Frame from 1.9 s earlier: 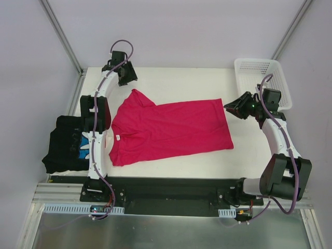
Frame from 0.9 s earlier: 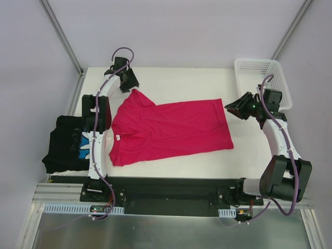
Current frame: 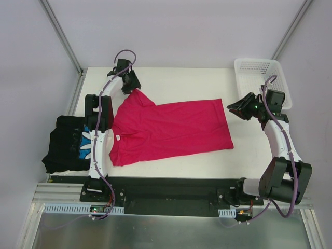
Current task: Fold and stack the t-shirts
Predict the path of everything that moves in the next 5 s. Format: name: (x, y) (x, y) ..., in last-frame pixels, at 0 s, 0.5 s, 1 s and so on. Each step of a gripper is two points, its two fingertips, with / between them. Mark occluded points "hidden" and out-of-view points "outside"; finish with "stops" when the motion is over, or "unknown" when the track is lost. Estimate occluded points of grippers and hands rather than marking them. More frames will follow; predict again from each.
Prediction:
robot's left gripper: (132, 92)/(140, 88) (132, 90)/(140, 87) (133, 89)/(140, 86) (136, 88)/(138, 87) (138, 88)/(138, 88) (138, 88)/(138, 88) (138, 87)/(139, 86) (138, 76)/(139, 76) (138, 76)/(139, 76) (137, 76)/(137, 76) (130, 84)/(130, 84)
robot's right gripper: (228, 107)/(230, 109) (228, 107)/(230, 109) (229, 107)/(231, 109) (228, 107)/(230, 110) (228, 109)/(230, 112) (221, 114)/(223, 117) (217, 96)/(219, 99) (217, 92)/(220, 95) (220, 89)/(223, 92) (216, 93)/(220, 96) (210, 89)/(215, 91)

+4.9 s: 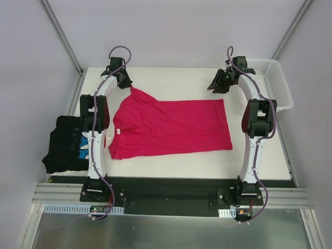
robot's left gripper: (131, 85)/(131, 85) (129, 78)/(129, 78) (128, 79)/(128, 79) (126, 81)/(126, 81) (126, 81)/(126, 81) (126, 81)/(127, 80) (126, 82)/(130, 80) (128, 83)/(131, 81) (128, 83)/(132, 81) (129, 85)/(131, 84) (131, 84)/(131, 84)
robot's right gripper: (209, 90)/(213, 92) (212, 91)/(217, 93) (217, 94)/(222, 97) (218, 96)/(224, 98) (218, 96)/(223, 98) (220, 96)/(220, 96) stops

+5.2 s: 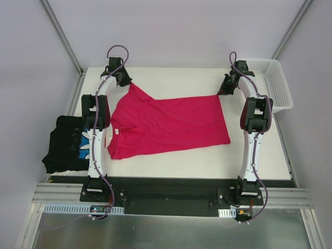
robot's left gripper: (131, 82)/(131, 82) (131, 80)/(131, 80) (129, 74)/(129, 73) (128, 79)/(128, 78) (126, 77)/(127, 77) (123, 75)/(123, 75) (123, 83)/(123, 83) (121, 82)/(122, 82) (122, 91)/(122, 91) (120, 95)/(121, 95) (119, 99)/(120, 99)
robot's right gripper: (219, 95)/(219, 95) (219, 94)/(219, 94) (219, 95)/(219, 95) (221, 94)/(221, 94) (223, 93)/(223, 93) (223, 92)/(223, 92) (224, 94)/(224, 94) (224, 98)/(224, 98) (225, 98)/(225, 98) (225, 101)/(225, 101) (226, 103)/(226, 103)

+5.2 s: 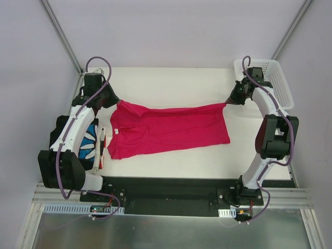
robot's left gripper: (119, 100)/(119, 100) (116, 102)/(116, 102) (113, 102)/(114, 102) (113, 102)/(113, 102) (114, 109)/(114, 109) (115, 115)/(115, 115) (116, 119)/(118, 118) (115, 120)/(120, 117) (119, 124)/(119, 124) (120, 114)/(124, 111) (111, 105)/(117, 101)
robot's right gripper: (227, 102)/(227, 102) (230, 102)/(230, 102) (230, 101)/(230, 101) (230, 101)/(230, 101) (229, 108)/(229, 108) (227, 113)/(227, 113) (227, 114)/(228, 115) (228, 111)/(228, 111) (194, 107)/(195, 107) (195, 107)/(196, 108) (203, 112)/(204, 113)

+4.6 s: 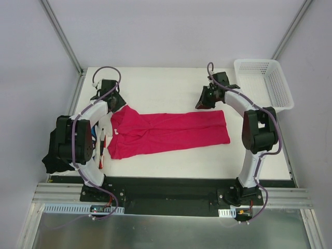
pink t-shirt: (165, 132) (165, 132) (165, 132) (165, 132) (164, 130) (163, 128) (162, 126) (161, 125) (161, 122) (160, 121) (158, 117)
robot's left gripper: (118, 107)/(123, 104) (110, 105)/(117, 101) (114, 115)/(119, 111) (117, 116)/(118, 115) (117, 112)/(117, 112) (115, 104)/(116, 104) (115, 101)/(115, 101) (115, 100)/(115, 100) (115, 95)/(115, 94) (114, 95)/(115, 95) (115, 89)/(115, 89)
robot's right gripper: (196, 108)/(197, 108) (205, 112)/(207, 112) (206, 110)/(207, 111) (209, 110)/(210, 111) (216, 111)/(218, 112) (222, 112)/(225, 114) (221, 112)/(225, 114) (218, 110)/(222, 111) (217, 111)/(217, 111) (219, 113)/(219, 113) (221, 117)/(221, 117)

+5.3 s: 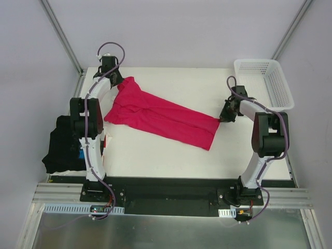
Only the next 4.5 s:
robot's left gripper: (119, 81)/(119, 81) (126, 78)/(126, 78) (128, 76)/(128, 76) (120, 77)/(133, 72) (124, 80)/(139, 77) (129, 101)/(141, 96) (127, 104)/(138, 98) (132, 104)/(143, 99) (134, 105)/(143, 101) (137, 104)/(141, 102)
robot's right gripper: (220, 121)/(220, 121) (212, 130)/(212, 130) (208, 135)/(208, 135) (210, 135)/(210, 135) (211, 131)/(211, 131) (213, 130)/(213, 130) (215, 131)/(215, 131) (215, 130)/(218, 132) (218, 131)/(219, 132) (218, 132)/(219, 132)

